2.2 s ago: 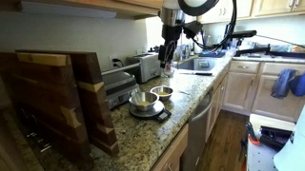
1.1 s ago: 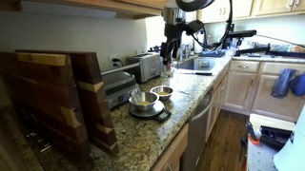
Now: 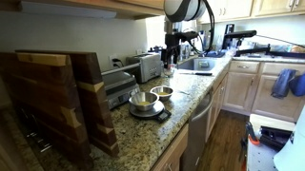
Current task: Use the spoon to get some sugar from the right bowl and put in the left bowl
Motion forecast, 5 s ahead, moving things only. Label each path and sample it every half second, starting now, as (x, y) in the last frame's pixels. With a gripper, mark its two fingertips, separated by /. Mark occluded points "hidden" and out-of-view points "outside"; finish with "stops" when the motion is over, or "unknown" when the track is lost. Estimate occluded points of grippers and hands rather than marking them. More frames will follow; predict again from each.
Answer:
metal spoon: (174, 90) (174, 90) (174, 90) (174, 90) (174, 90) (174, 90) (174, 90) (174, 90) (173, 89) (172, 87) (171, 82)
gripper: (174, 64)/(166, 68) (176, 65)/(168, 69) (179, 73)/(172, 77) (178, 74)/(172, 78) (180, 79)/(174, 84) (179, 82)/(174, 88) (177, 84)/(171, 90) (174, 87)/(170, 90) (171, 88)/(171, 88) (171, 88)/(171, 88) (170, 80)/(170, 81)

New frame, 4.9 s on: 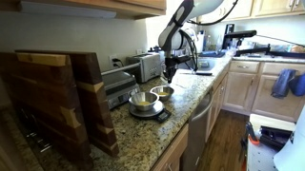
metal spoon: (171, 83) (173, 80) (174, 79) (176, 83) (176, 83) (175, 86) (172, 89) (169, 89) stops
gripper: (170, 82)/(170, 83) (171, 78)/(171, 78) (174, 80)/(174, 81) (176, 84)/(176, 84) (176, 84)/(176, 84) (176, 85)/(176, 86) (172, 90)/(172, 91) (168, 91)/(168, 91) (167, 92)/(167, 92) (169, 93)/(169, 93) (169, 91)/(170, 92)

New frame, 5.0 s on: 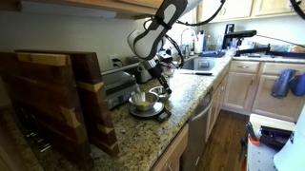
metal spoon: (169, 90) (169, 87) (168, 85) (167, 81) (167, 80) (162, 82) (158, 85) (157, 84) (155, 84) stops
gripper: (169, 91)/(170, 92) (170, 88)/(170, 88) (168, 85)/(168, 85) (167, 81)/(167, 82) (166, 81)/(167, 82) (164, 83)/(165, 83) (157, 87)/(158, 88) (147, 89)/(148, 90) (150, 86)/(151, 87) (152, 83)/(152, 84) (153, 83)/(153, 84)

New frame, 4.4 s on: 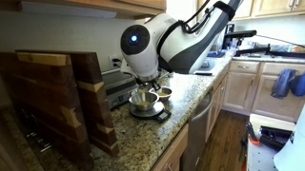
metal spoon: (154, 84) (154, 84) (154, 85) (153, 84) (152, 83) (159, 81) (165, 80) (172, 78) (179, 74) (179, 76) (178, 81)
gripper: (151, 83)/(152, 84) (153, 83)/(153, 84) (152, 83)/(153, 84) (151, 83)/(151, 84) (151, 83)/(151, 84) (153, 83)/(154, 84) (159, 78)/(159, 79) (169, 79)/(169, 79) (176, 74)/(176, 75) (177, 76)/(176, 76) (175, 81)/(175, 82)

